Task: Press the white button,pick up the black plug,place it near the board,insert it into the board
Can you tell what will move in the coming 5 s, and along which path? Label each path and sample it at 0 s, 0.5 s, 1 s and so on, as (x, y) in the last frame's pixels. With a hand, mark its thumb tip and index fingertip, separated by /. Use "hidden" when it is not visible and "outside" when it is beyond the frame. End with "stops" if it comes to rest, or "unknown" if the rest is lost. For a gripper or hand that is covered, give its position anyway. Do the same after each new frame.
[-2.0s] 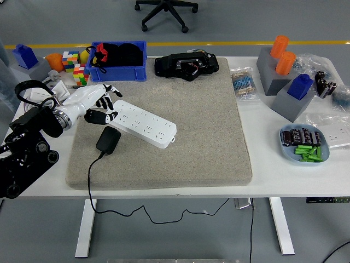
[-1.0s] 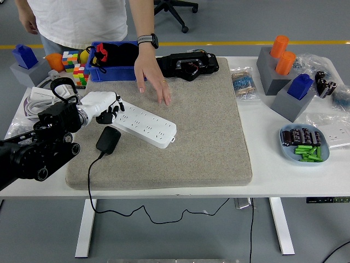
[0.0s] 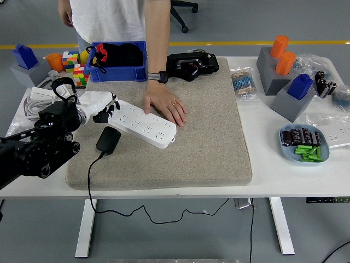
black plug adapter: (108, 140) (108, 140) (108, 140) (108, 140) (108, 140) (108, 140) (108, 140) (108, 142) (106, 143) (107, 146) (104, 150)
left robot hand: (113, 106)/(119, 109) (114, 107)/(120, 110) (120, 99)/(129, 99) (121, 115)/(124, 100) (127, 141)/(117, 104) (121, 146)/(121, 121) (116, 145)/(119, 125) (116, 146)/(119, 127) (114, 144)/(117, 129) (114, 142)/(117, 129) (123, 141)/(126, 124)
human hand on the left: (72, 23)/(71, 27) (77, 30)/(75, 35) (82, 35)/(80, 39) stops

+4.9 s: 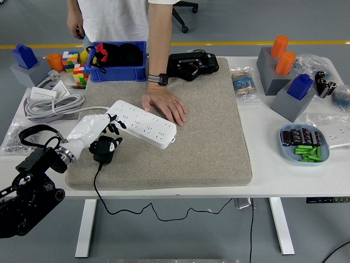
black plug adapter: (104, 150) (104, 150) (104, 150) (103, 150) (103, 150) (102, 150) (102, 150) (102, 150) (102, 150) (110, 146) (113, 147)
left robot hand: (121, 139)/(126, 128) (129, 148)/(127, 110) (115, 148)/(113, 119) (114, 148)/(111, 125) (114, 147)/(110, 131) (114, 147)/(109, 135) (113, 145)/(108, 135) (114, 136)/(111, 132) (111, 132)/(112, 127) (113, 150)/(103, 125) (120, 155)/(108, 125)
human hand on the right: (148, 111)/(173, 123) (148, 111)/(173, 123) (148, 111)/(173, 123) (147, 109)/(167, 120) (148, 108)/(166, 118) (148, 109)/(169, 119) (146, 111)/(166, 121) (140, 113)/(159, 127) (103, 127)/(116, 156) (110, 133)/(120, 155) (136, 117)/(157, 129)

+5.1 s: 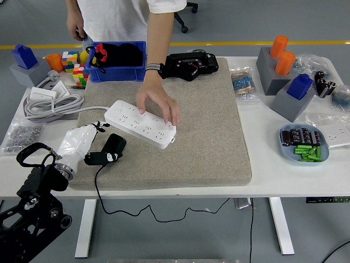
black plug adapter: (113, 147) (110, 146) (111, 146) (111, 144) (113, 133) (121, 119) (120, 118) (117, 119) stops
left robot hand: (121, 155)/(109, 125) (116, 157)/(112, 131) (118, 156)/(114, 131) (118, 153)/(113, 128) (120, 142)/(115, 118) (129, 127)/(124, 104) (127, 125)/(124, 103) (124, 126)/(120, 105) (121, 127)/(118, 106) stops
human hand on the right: (142, 113)/(166, 122) (147, 107)/(168, 121) (145, 109)/(168, 121) (146, 110)/(168, 121) (146, 110)/(168, 121) (146, 110)/(168, 121) (145, 110)/(168, 121) (144, 111)/(169, 122) (144, 111)/(169, 123) (143, 112)/(171, 124) (144, 114)/(172, 124)
human hand on the left: (83, 37)/(81, 41) (83, 39)/(80, 43) (80, 42)/(80, 45) (74, 48)/(73, 50) (74, 55)/(48, 58) (75, 56)/(47, 59) (75, 56)/(47, 59) (75, 56)/(47, 59) (75, 56)/(47, 59) (75, 56)/(48, 59) (76, 35)/(67, 38)

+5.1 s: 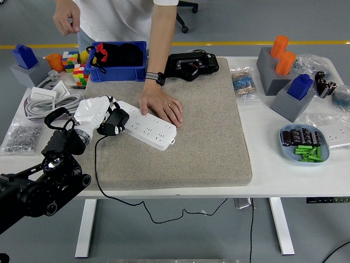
left robot hand: (124, 128)/(119, 107) (132, 129)/(116, 93) (144, 121)/(127, 85) (132, 138)/(118, 105) (127, 139)/(115, 108) (129, 136)/(117, 105) (128, 138)/(115, 106) (130, 143)/(117, 112) (136, 142)/(122, 111) (134, 136)/(121, 104) (113, 106)/(97, 74)
human hand on the right: (144, 115)/(172, 124) (144, 115)/(170, 125) (144, 115)/(170, 125) (144, 115)/(170, 125) (144, 115)/(170, 125) (144, 115)/(170, 125) (144, 115)/(170, 125) (144, 115)/(171, 125) (145, 115)/(172, 125) (147, 117)/(176, 126) (140, 99)/(160, 111)
human hand on the left: (77, 30)/(72, 33) (104, 96)/(93, 107) (104, 95)/(93, 107) (89, 75)/(88, 82) (80, 31)/(80, 36) (79, 34)/(79, 38) (75, 33)/(75, 37) (75, 33)/(75, 36) (77, 35)/(77, 39) (76, 36)/(76, 39) (73, 31)/(73, 34)

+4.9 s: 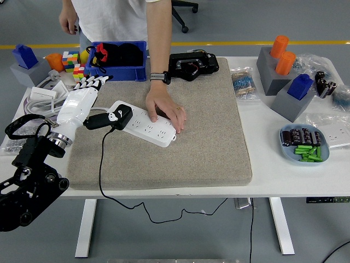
left robot hand: (125, 111)/(113, 77) (62, 83)/(33, 61) (42, 81)/(12, 63) (37, 80)/(9, 64) (33, 81)/(5, 66) (35, 85)/(7, 70) (38, 95)/(14, 83) (34, 89)/(10, 77) (39, 88)/(15, 76) (41, 92)/(18, 80) (44, 93)/(22, 82)
human hand on the right: (154, 121)/(178, 133) (86, 11)/(87, 23) outside outside outside outside outside outside outside outside outside

